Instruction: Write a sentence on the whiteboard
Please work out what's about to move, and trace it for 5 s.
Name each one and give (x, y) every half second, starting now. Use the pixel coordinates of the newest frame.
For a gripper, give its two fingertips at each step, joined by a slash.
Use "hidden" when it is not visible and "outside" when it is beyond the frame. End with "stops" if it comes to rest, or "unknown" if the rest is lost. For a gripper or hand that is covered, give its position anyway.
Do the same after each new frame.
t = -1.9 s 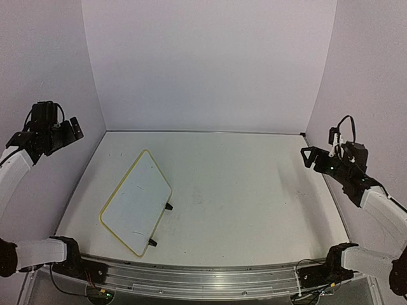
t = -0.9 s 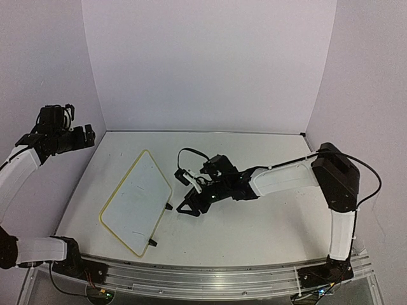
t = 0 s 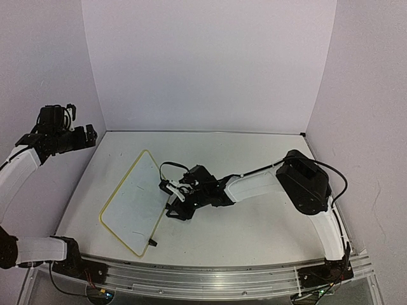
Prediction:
yellow-framed whiteboard: (137, 203) (141, 202) (163, 189) (190, 174) (203, 171) (210, 169) stops
white marker pen: hidden hidden (130, 191) (130, 191) (130, 191) (130, 191) (130, 191) (130, 191) (126, 184) (134, 155) (173, 165)
yellow marker cap: hidden hidden (125, 203) (125, 203) (125, 203) (125, 203) (125, 203) (125, 203) (123, 197) (130, 170) (159, 182)
left gripper: (97, 138)/(90, 137) (97, 138)/(90, 137) (97, 139)/(91, 138) (102, 148)/(92, 146) (116, 179)/(106, 176) (125, 200)/(114, 197) (128, 205)/(117, 203) (127, 204)/(121, 203) (125, 197)/(121, 196) (132, 171)/(129, 169) (159, 184)/(158, 181)
right gripper: (166, 215)/(172, 203) (169, 209)/(172, 204) (193, 207)/(197, 204) (213, 200)/(218, 198) (224, 199)/(230, 198) (230, 200)/(238, 198) (234, 200)/(244, 198) (238, 197)/(247, 196) (238, 189)/(248, 188) (237, 175)/(247, 172) (228, 179)/(237, 174)

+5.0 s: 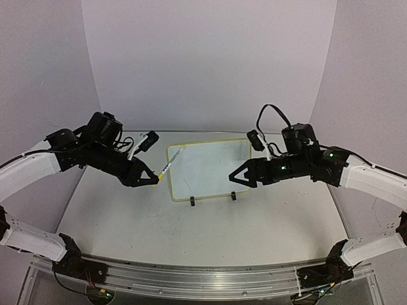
white marker pen: (171, 162) (198, 205) (207, 215) (210, 215) (212, 215) (213, 209) (214, 198) (215, 187) (216, 186) (216, 188) (237, 173)
yellow marker cap: (158, 179) (178, 217) (185, 225) (189, 225) (191, 225) (191, 217) (191, 202) (191, 187) (191, 186) (191, 188) (163, 166)
left gripper: (158, 181)/(156, 179) (177, 218)/(176, 216) (184, 227)/(183, 224) (188, 227)/(187, 224) (190, 227)/(190, 224) (191, 218)/(191, 215) (193, 204)/(193, 200) (194, 189)/(194, 185) (193, 187)/(193, 184) (193, 190)/(193, 187) (166, 168)/(165, 165)
right gripper: (229, 178)/(238, 173) (217, 191)/(220, 186) (209, 208)/(209, 204) (205, 218)/(204, 214) (204, 220)/(203, 217) (205, 213)/(204, 210) (206, 201)/(206, 198) (207, 189)/(207, 185) (207, 187)/(207, 184) (207, 189)/(207, 186) (235, 174)/(235, 171)

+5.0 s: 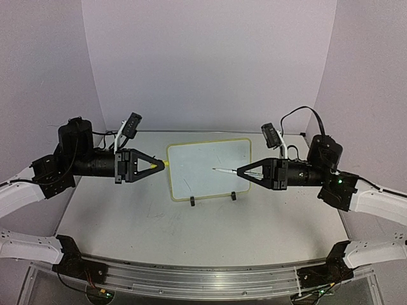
white marker pen: (238, 172) (252, 180) (249, 186) (247, 188) (246, 190) (250, 185) (245, 185) (233, 181) (226, 178) stops
yellow marker cap: (162, 165) (148, 213) (148, 222) (152, 220) (159, 227) stops
left gripper: (164, 166)/(163, 163) (151, 215)/(150, 212) (152, 224)/(152, 220) (157, 222)/(155, 218) (158, 217)/(150, 211) (158, 198)/(151, 193) (156, 161)/(149, 158) (168, 154)/(162, 150) (175, 154)/(170, 150) (174, 158)/(172, 156) (171, 163)/(170, 161)
right gripper: (237, 173)/(237, 170) (249, 180)/(250, 177) (246, 187)/(247, 184) (244, 189)/(245, 187) (243, 191)/(243, 188) (246, 186)/(247, 183) (241, 186)/(241, 184) (229, 182)/(230, 179) (222, 179)/(222, 176) stops

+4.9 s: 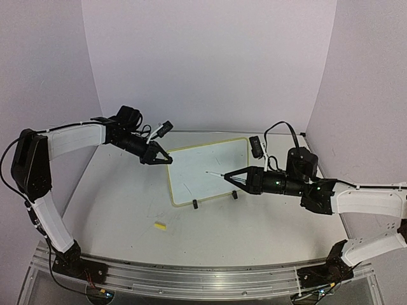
yellow-framed whiteboard: (208, 171) (204, 176) (205, 179) stops
white marker pen: (228, 177) (226, 178) (209, 179) (200, 170) (195, 169) (190, 168) (185, 168) (184, 168) (187, 168) (189, 167) (191, 168)
left gripper: (172, 161)/(170, 159) (168, 168)/(167, 166) (169, 170)/(168, 168) (168, 171)/(167, 168) (165, 168)/(164, 166) stops
right gripper: (224, 177)/(225, 175) (223, 179)/(224, 176) (205, 179)/(205, 177) (196, 171)/(196, 168) (191, 170)/(192, 167) (185, 169)/(186, 166) (181, 169)/(182, 166) (179, 169)/(180, 166) (182, 169)/(182, 166) (184, 168)/(185, 166) (186, 168)/(187, 166)

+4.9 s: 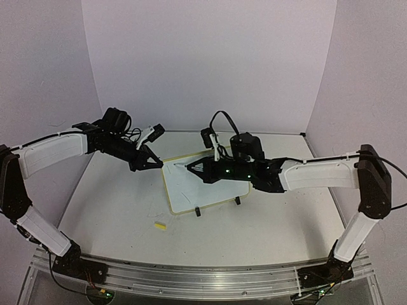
white marker pen: (191, 167) (189, 171) (187, 174) (188, 177) (190, 180) (193, 173) (192, 174) (191, 176) (191, 179) (193, 179) (192, 176)
right gripper: (186, 168)/(187, 165) (184, 171)/(185, 169) (182, 175)/(182, 172) (183, 178)/(183, 175) (185, 181)/(185, 179) (188, 174)/(188, 172) (187, 175)/(187, 173) (186, 177)/(186, 174) (187, 180)/(187, 177) (188, 180)/(189, 177) (187, 176)/(188, 174)

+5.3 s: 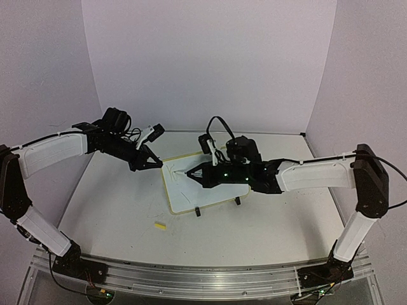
white marker pen: (191, 173) (192, 170) (194, 173) (194, 176) (196, 179) (197, 179) (199, 176) (199, 175) (199, 176) (200, 178) (203, 168)
right gripper: (186, 174)/(187, 172) (187, 171)/(188, 169) (189, 174)/(190, 171) (190, 177)/(190, 174) (191, 180)/(192, 177) (193, 180)/(193, 177) (194, 176)/(195, 174) (194, 176)/(195, 173) (194, 177)/(194, 174) (195, 179)/(196, 176) (199, 169)/(200, 166)

